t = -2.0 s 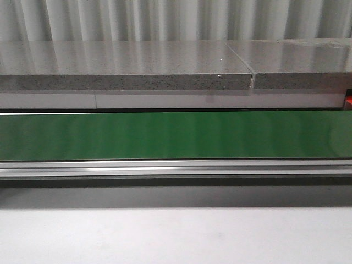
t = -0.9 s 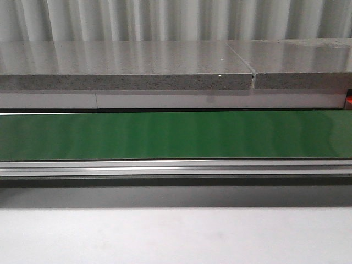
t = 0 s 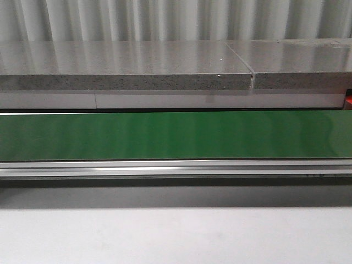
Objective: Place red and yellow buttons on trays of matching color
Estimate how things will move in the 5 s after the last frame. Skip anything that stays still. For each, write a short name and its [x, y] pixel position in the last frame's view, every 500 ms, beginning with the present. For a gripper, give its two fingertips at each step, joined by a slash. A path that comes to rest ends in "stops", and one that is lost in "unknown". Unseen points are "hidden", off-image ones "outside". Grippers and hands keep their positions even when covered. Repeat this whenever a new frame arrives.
red mushroom push button: hidden hidden hidden hidden [1, 123] [7, 119] [19, 114] [38, 114] [58, 113] [78, 113] [99, 113]

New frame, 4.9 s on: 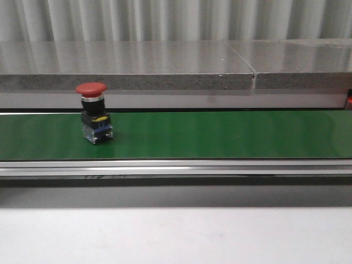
red mushroom push button: [95, 113] [115, 113] [135, 113] [156, 113] [176, 113] [196, 112] [217, 112] [237, 112] [257, 112] [277, 111] [299, 111]
yellow mushroom push button: hidden hidden hidden hidden hidden hidden hidden [1, 124] [5, 118] [21, 116] [39, 116]

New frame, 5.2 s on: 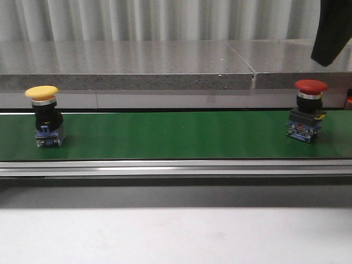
red mushroom push button: [307, 111] [326, 111] hidden hidden hidden hidden hidden hidden hidden hidden hidden
yellow mushroom push button: [46, 116] [67, 116] [88, 116] [111, 116] [132, 116] [153, 115] [173, 115] [192, 115] [213, 114] [235, 114] [257, 114]
black robot gripper: [320, 63]/[351, 66] [325, 95]/[350, 93] outside outside outside outside outside outside outside outside outside

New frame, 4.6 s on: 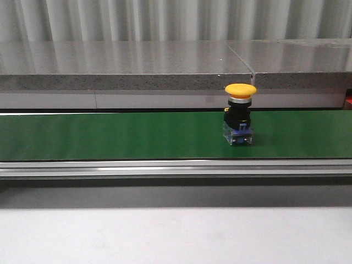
yellow mushroom push button: [239, 114] [262, 114] [283, 114] [300, 114] [325, 102] [350, 85] hidden hidden hidden hidden hidden
black robot gripper: outside outside [299, 98]/[347, 101] [286, 106]/[326, 107] [312, 92]/[333, 91] [347, 70]/[351, 70] outside outside outside outside outside

